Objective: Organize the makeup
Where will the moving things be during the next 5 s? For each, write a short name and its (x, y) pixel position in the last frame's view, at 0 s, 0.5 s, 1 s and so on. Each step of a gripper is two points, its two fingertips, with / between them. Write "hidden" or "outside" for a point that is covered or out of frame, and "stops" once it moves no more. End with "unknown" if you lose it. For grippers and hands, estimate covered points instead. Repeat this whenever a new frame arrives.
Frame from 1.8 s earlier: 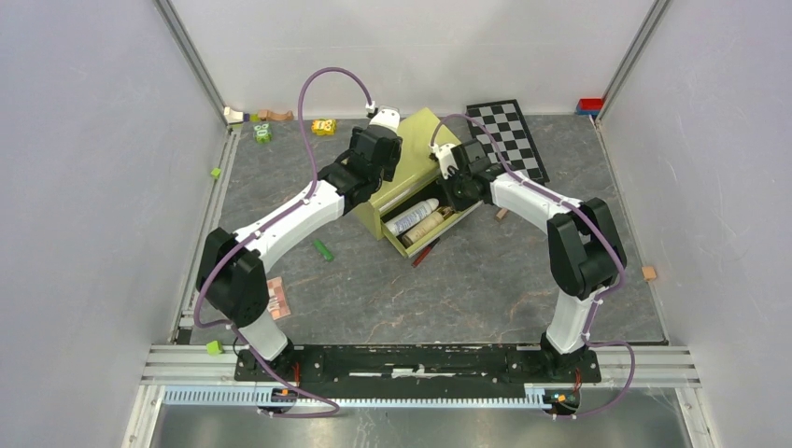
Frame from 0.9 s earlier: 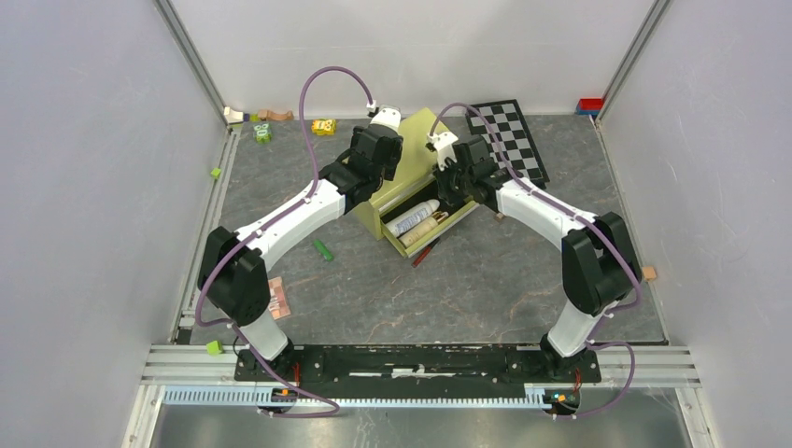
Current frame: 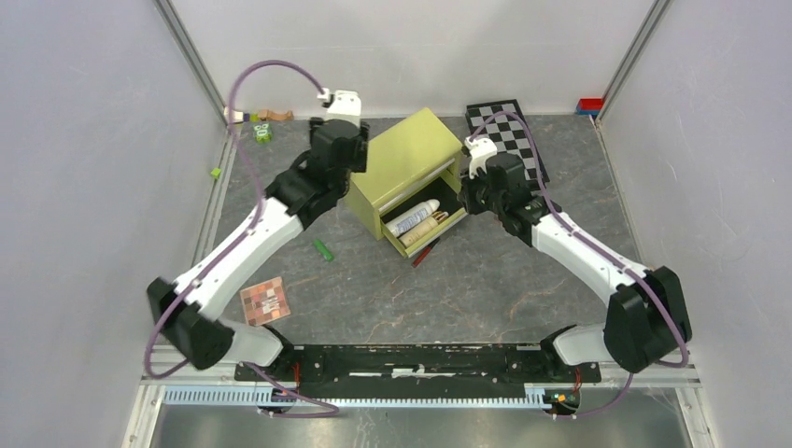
robot's left gripper: (328, 144)/(356, 146) (292, 218)/(320, 209) (292, 254)/(317, 239) (268, 250)/(293, 227) (246, 244)/(267, 219) (252, 250)/(273, 228) (252, 252)/(271, 230) (257, 252)/(270, 235) (278, 235)/(295, 219) (355, 270)/(381, 268) (413, 293)/(435, 304)
robot's right gripper: (461, 195)/(463, 194) (469, 221)/(473, 220) (469, 232)/(472, 231) (468, 233)/(473, 232) (467, 234)/(474, 232) (467, 235)/(475, 232) (468, 236)/(475, 233) (467, 237)/(475, 234) (470, 232)/(478, 229) (490, 225)/(500, 223) (497, 239)/(516, 238)

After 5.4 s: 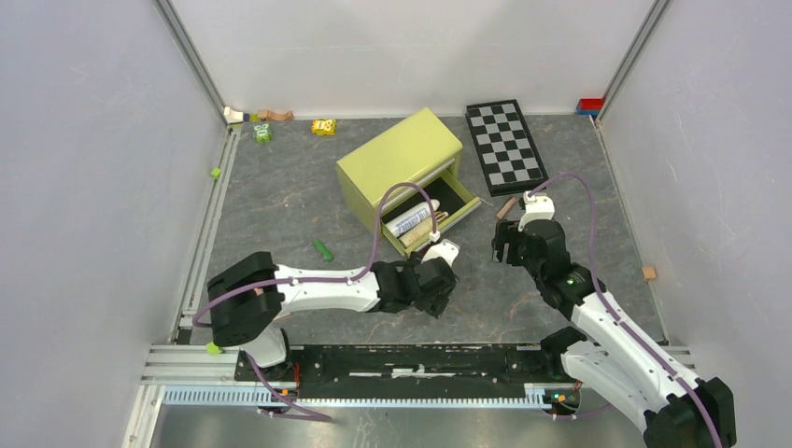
round beige powder jar: hidden (428, 296) (428, 296) (428, 296) (428, 296) (428, 296) (413, 301) (412, 301) (412, 304) hidden hidden
robot's left gripper: (418, 286)/(442, 301) (389, 219)/(419, 227) (332, 138)/(367, 132) (325, 147)/(358, 143) (328, 153)/(361, 150) stops
robot's right gripper: (494, 241)/(522, 239) (481, 249)/(511, 244) (442, 273)/(468, 256) (430, 278)/(455, 259) (417, 293)/(440, 270) (416, 300)/(438, 276) (414, 305)/(435, 280) (408, 311)/(427, 285) (404, 313)/(422, 287) (404, 307)/(417, 288) (414, 292)/(429, 275)

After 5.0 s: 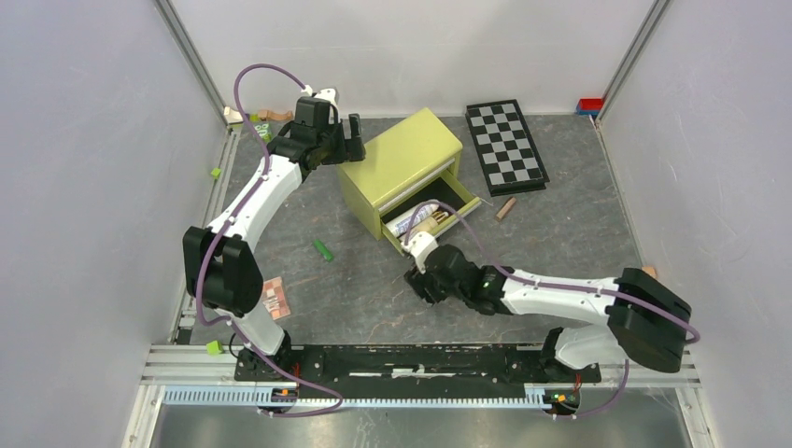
robot's right gripper: (417, 288)/(433, 272) (442, 212)/(463, 202) (443, 199)/(462, 189) (440, 190)/(460, 182) (440, 187)/(461, 179) (437, 186)/(459, 178) (446, 190)/(469, 183) (498, 184)/(525, 190) (497, 201)/(518, 207) (505, 209)/(511, 211) (505, 196)/(509, 198)

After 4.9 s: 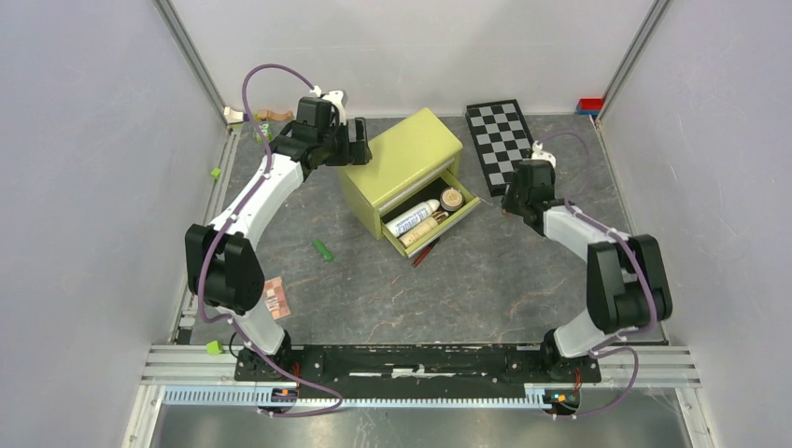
tan concealer stick: (507, 205) (462, 191) (435, 193) (434, 192) (426, 195) stops
robot's left gripper: (339, 157)/(370, 156) (339, 156)/(370, 156) (340, 156)/(370, 156) (339, 156)/(370, 156) (339, 156)/(370, 156) (339, 156)/(370, 156) (339, 156)/(370, 156) (319, 146)/(354, 145) (245, 152)/(287, 140) (248, 165)/(290, 154) (249, 166)/(290, 155)
robot's right gripper: (507, 200)/(511, 202) (461, 193)/(464, 195) (433, 194)/(435, 196) (431, 190)/(433, 193) (434, 188)/(439, 195) (432, 180)/(441, 189) (456, 192)/(469, 197) (410, 231)/(425, 225) (325, 242)/(337, 227) (314, 248)/(327, 231) (320, 257)/(330, 244)

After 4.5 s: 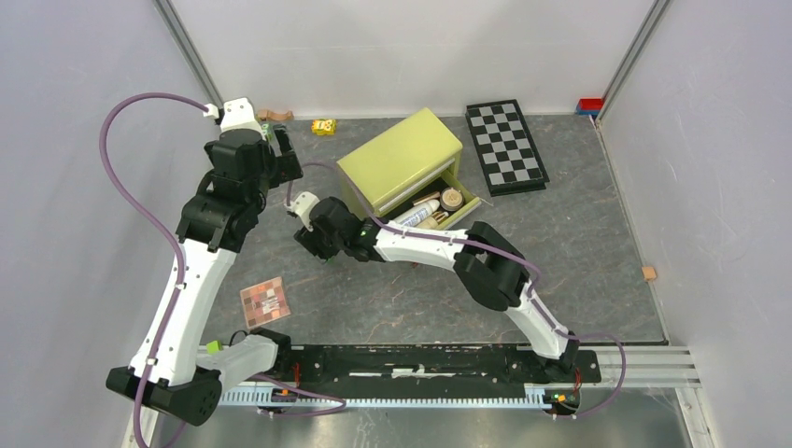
small green tube: (323, 250) hidden hidden (367, 235) (449, 207) (445, 197) (433, 197) (417, 200) (399, 212) (395, 217) (395, 217)
robot's left gripper: (248, 165)/(290, 154) (249, 166)/(290, 155) (251, 168)/(292, 158) (254, 171)/(294, 161) (267, 165)/(306, 157) (282, 156)/(320, 149) (286, 163)/(322, 157) stops
robot's right gripper: (314, 249)/(327, 232) (320, 256)/(330, 244) (324, 254)/(327, 250) (344, 241)/(347, 237) (444, 217)/(449, 217) (447, 201)/(451, 204) (431, 203)/(435, 206) (414, 206)/(417, 209) (404, 203)/(412, 212) (412, 194)/(421, 200) (431, 221)/(444, 220)

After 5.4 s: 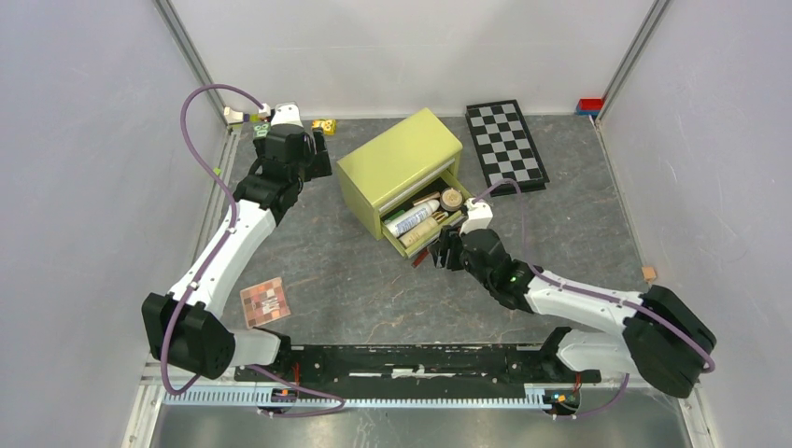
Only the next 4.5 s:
red and black lip gloss: (426, 252) (426, 252) (426, 252) (426, 252) (427, 253) (430, 255) hidden hidden (468, 234) (459, 212)
robot's right gripper: (431, 246)/(450, 244) (427, 258)/(450, 257) (425, 257)/(448, 256) (422, 252)/(444, 252) (420, 249)/(443, 249) (423, 247)/(442, 247) (444, 256)/(452, 256) (456, 259)/(461, 259) (468, 240)/(468, 240) (447, 202)/(447, 202)

